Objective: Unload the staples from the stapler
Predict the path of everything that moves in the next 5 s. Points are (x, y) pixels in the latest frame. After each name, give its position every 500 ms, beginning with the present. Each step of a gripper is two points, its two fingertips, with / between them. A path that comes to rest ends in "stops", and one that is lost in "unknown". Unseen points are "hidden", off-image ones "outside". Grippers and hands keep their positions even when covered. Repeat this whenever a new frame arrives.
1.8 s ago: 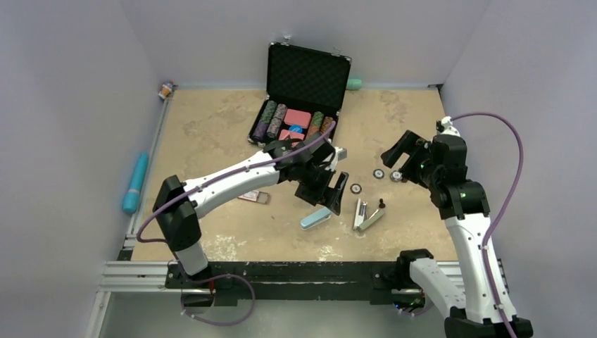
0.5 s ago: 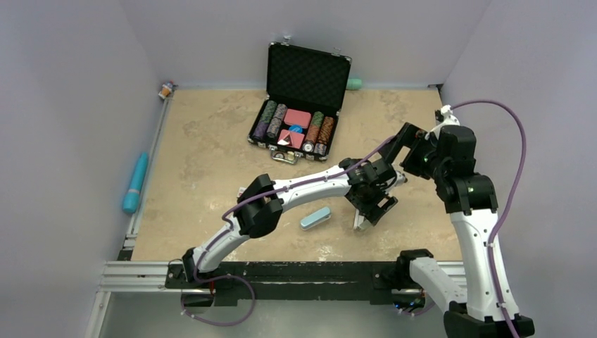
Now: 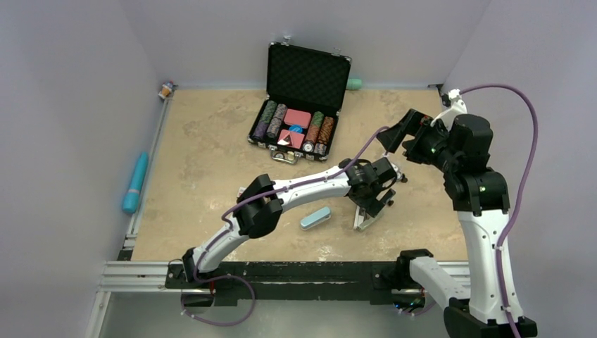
pale green stapler: (367, 216) (367, 216) (367, 216) (364, 217) (360, 217) (358, 213) (352, 189) (335, 167) (319, 162) (311, 160) (307, 157)
robot's left gripper: (353, 197)/(372, 214) (351, 201)/(366, 212) (353, 198)/(369, 208) (357, 201)/(369, 206) (359, 204)/(365, 207) (359, 203)/(365, 203) (353, 186)/(358, 183) (333, 154)/(337, 150) (311, 146)/(315, 142) (302, 146)/(306, 142) (297, 142)/(301, 137)
robot's right gripper: (378, 134)/(402, 142) (375, 130)/(397, 137) (371, 132)/(392, 138) (369, 133)/(389, 139) (368, 133)/(388, 139) (367, 127)/(386, 134) (373, 104)/(392, 111) (342, 123)/(361, 124) (316, 146)/(333, 143) (300, 158)/(314, 154) (299, 161)/(311, 159)

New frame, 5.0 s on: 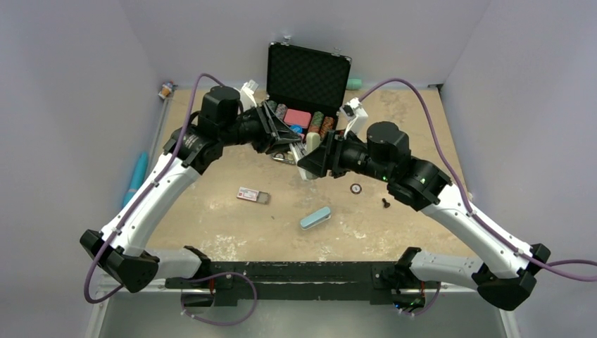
pale green stapler: (307, 157) (304, 156) (302, 156) (302, 157) (301, 157) (295, 158) (285, 163) (290, 161) stops
robot's left gripper: (296, 141)/(300, 137) (292, 141)/(296, 137) (292, 141)/(296, 137) (289, 144)/(296, 137) (268, 149)/(289, 140) (234, 165)/(257, 165) (256, 179)/(269, 184) (266, 167)/(276, 170) (274, 152)/(278, 155) (276, 149)/(281, 150) (276, 148)/(282, 149)
robot's right gripper: (300, 161)/(310, 158) (295, 160)/(305, 158) (292, 164)/(305, 162) (294, 165)/(300, 163) (294, 166)/(301, 164) (287, 166)/(293, 164) (276, 173)/(281, 172) (282, 171)/(285, 170) stops

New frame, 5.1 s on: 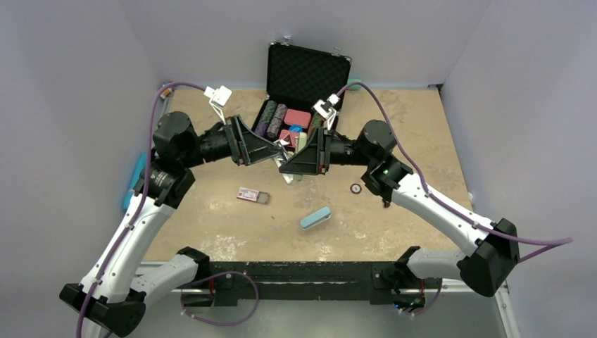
pale green stapler: (292, 158) (290, 157) (288, 171) (282, 182) (280, 191) (282, 192) (284, 187) (285, 186) (283, 187) (280, 187) (274, 184)
robot's left gripper: (276, 147)/(282, 148) (279, 145)/(282, 145) (276, 150)/(279, 149) (266, 165)/(272, 161) (266, 181)/(273, 176) (271, 180)/(278, 176) (273, 180)/(280, 175) (272, 177)/(279, 173) (271, 179)/(279, 175) (271, 178)/(278, 173) (269, 173)/(275, 169)
robot's right gripper: (280, 168)/(280, 168) (278, 168)/(278, 167) (282, 162)/(285, 160) (297, 153)/(304, 152) (296, 154)/(296, 154) (286, 174)/(286, 174) (286, 181)/(286, 181) (293, 193)/(293, 193) (293, 195)/(293, 195) (290, 192)/(299, 190) (294, 160)/(313, 158)

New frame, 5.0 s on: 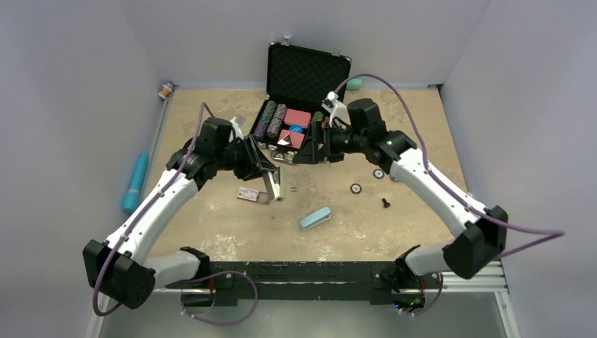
pale green stapler: (273, 184) (274, 182) (274, 178) (273, 174) (276, 166) (276, 162) (285, 155) (311, 139) (340, 127) (341, 124) (349, 132)
robot's left gripper: (269, 172)/(275, 168) (268, 166)/(273, 163) (267, 161)/(270, 160) (267, 154)/(268, 153) (268, 145)/(269, 145) (269, 142)/(270, 141) (259, 145)/(267, 139) (217, 186)/(240, 179) (202, 209)/(229, 203) (202, 208)/(229, 201) (214, 198)/(240, 192)
robot's right gripper: (294, 160)/(312, 158) (305, 171)/(310, 170) (289, 184)/(288, 180) (287, 175)/(283, 169) (267, 166)/(267, 163) (263, 169)/(263, 168) (264, 170)/(265, 169) (311, 143)/(317, 146) (339, 125)/(346, 127) (340, 123)/(347, 124) (345, 135)/(352, 135)

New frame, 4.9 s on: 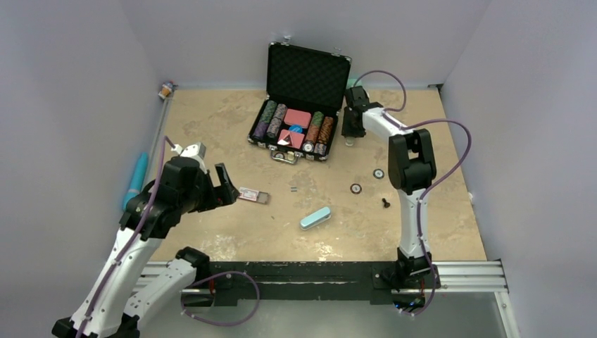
light blue stapler: (315, 218) (315, 218) (315, 218) (315, 218) (315, 218) (315, 218) (315, 218) (314, 217) (306, 208) (284, 218) (278, 215)
robot's left gripper: (211, 199)/(238, 193) (226, 192)/(253, 190) (272, 191)/(293, 203) (301, 202)/(318, 217) (310, 205)/(325, 219) (317, 207)/(328, 219) (322, 210)/(328, 217) (321, 212)/(326, 217) (311, 180)/(317, 184) (285, 193)/(291, 195) (275, 195)/(281, 195)
robot's right gripper: (347, 135)/(354, 136) (339, 130)/(358, 131) (340, 132)/(359, 134) (350, 151)/(368, 152) (361, 151)/(378, 152) (367, 146)/(383, 146) (373, 138)/(388, 137) (369, 133)/(383, 131) (363, 119)/(375, 115) (348, 124)/(353, 121) (341, 143)/(344, 141)

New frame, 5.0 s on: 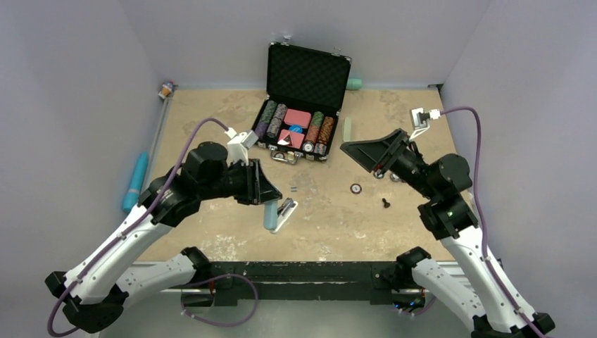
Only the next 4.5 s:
light blue stapler: (279, 214) (285, 186) (291, 155) (295, 143) (297, 137) (298, 134) (299, 133) (299, 132) (294, 135) (290, 149)
robot's left gripper: (275, 193)/(281, 194) (276, 157)/(282, 156) (279, 131)/(282, 128) (284, 120)/(286, 116) (285, 114)/(286, 110) (286, 111)/(287, 107) (287, 110)/(287, 107) (287, 111)/(288, 108) (286, 112)/(287, 110) (266, 147)/(275, 139)
robot's right gripper: (342, 144)/(345, 143) (334, 150)/(333, 147) (327, 146)/(326, 144) (317, 136)/(312, 132) (318, 135)/(308, 127) (313, 125)/(303, 119) (307, 125)/(299, 119) (305, 122)/(298, 119) (301, 121)/(299, 120) (293, 130)/(295, 130)

